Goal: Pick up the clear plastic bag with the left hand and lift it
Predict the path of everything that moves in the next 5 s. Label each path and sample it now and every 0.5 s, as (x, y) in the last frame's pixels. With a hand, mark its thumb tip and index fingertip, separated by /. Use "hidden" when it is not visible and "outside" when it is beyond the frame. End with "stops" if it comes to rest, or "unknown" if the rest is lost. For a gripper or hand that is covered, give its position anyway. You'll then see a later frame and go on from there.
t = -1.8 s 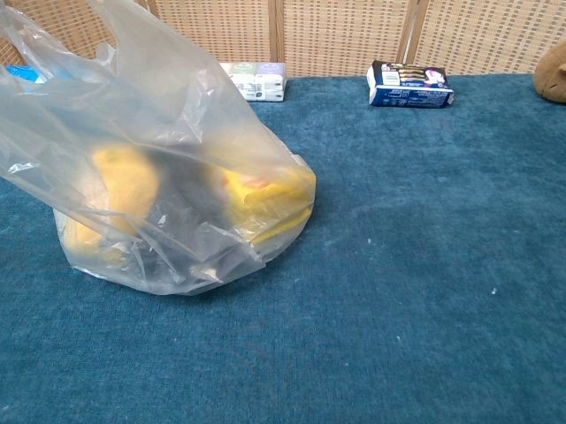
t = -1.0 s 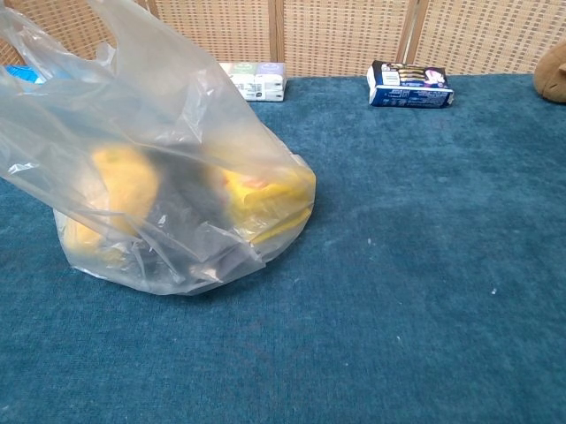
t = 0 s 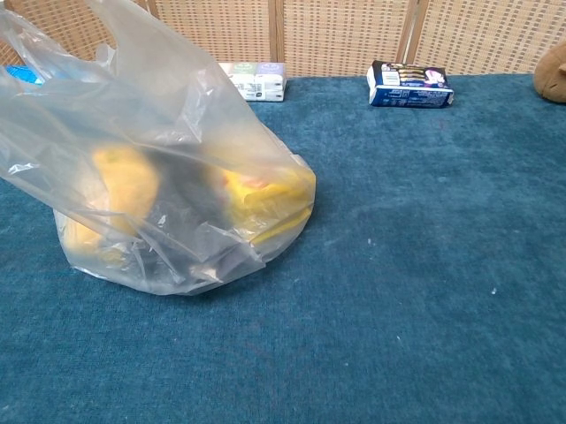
left robot hand: outside outside outside outside (0, 0)/(26, 19) (9, 0)/(65, 21) (19, 0)/(89, 18) (27, 0)/(96, 19) (36, 0)/(111, 34) (24, 0)/(95, 17) (21, 0)/(91, 16)

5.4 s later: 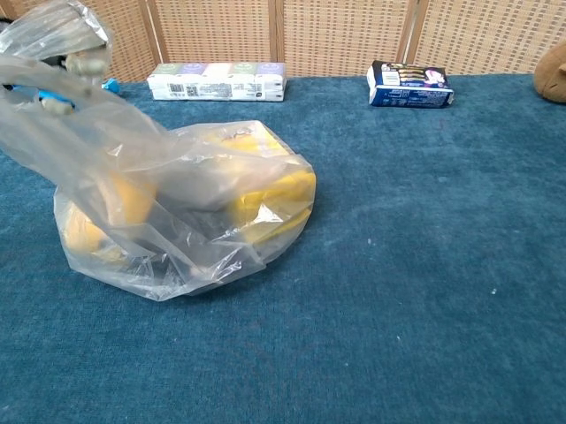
left robot hand: (31, 0)/(106, 37) (45, 0)/(122, 53) (37, 0)/(112, 28) (9, 0)/(74, 7) (3, 0)/(66, 15) (4, 0)/(65, 7) (0, 0)/(51, 23) (0, 0)/(42, 55) (0, 0)/(48, 79) (0, 0)/(82, 90) (0, 0)/(75, 85)

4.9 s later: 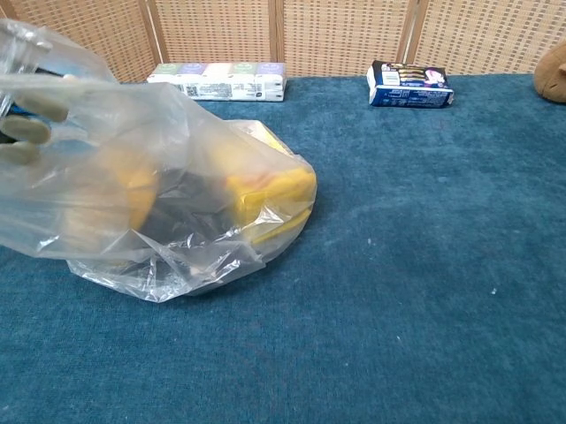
clear plastic bag with items: (150, 186) (150, 189) (151, 192) (151, 194) (152, 193) (153, 197) (152, 199) (152, 195) (152, 190) (150, 200) (150, 206)
left robot hand: (0, 0)/(78, 83) (0, 0)/(63, 92) (0, 0)/(70, 117) (0, 0)/(57, 131) (0, 0)/(24, 114) (0, 2)/(16, 132) (0, 3)/(29, 145) (9, 0)/(73, 124) (22, 0)/(99, 104) (22, 0)/(73, 149) (57, 42)/(83, 200)

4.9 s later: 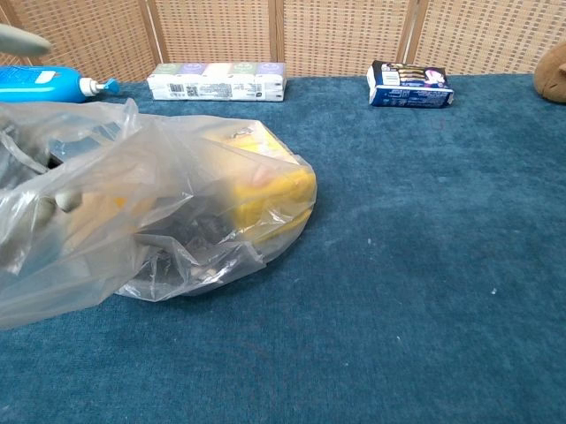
clear plastic bag with items: (149, 207) (155, 202) (177, 193) (174, 174) (170, 162) (168, 155) (167, 150) (164, 141) (149, 128) (172, 95) (223, 71)
left robot hand: (49, 47)/(70, 204) (86, 22)/(133, 175) (97, 0)/(189, 116) (93, 0)/(174, 36) outside outside outside outside outside outside outside

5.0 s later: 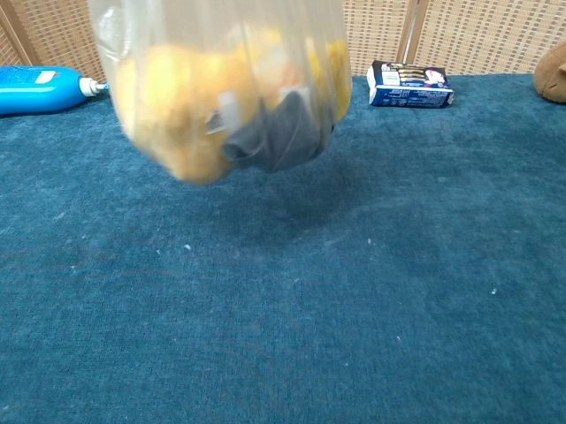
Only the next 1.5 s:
clear plastic bag with items: (223, 71) (164, 82) (203, 58) (172, 70)

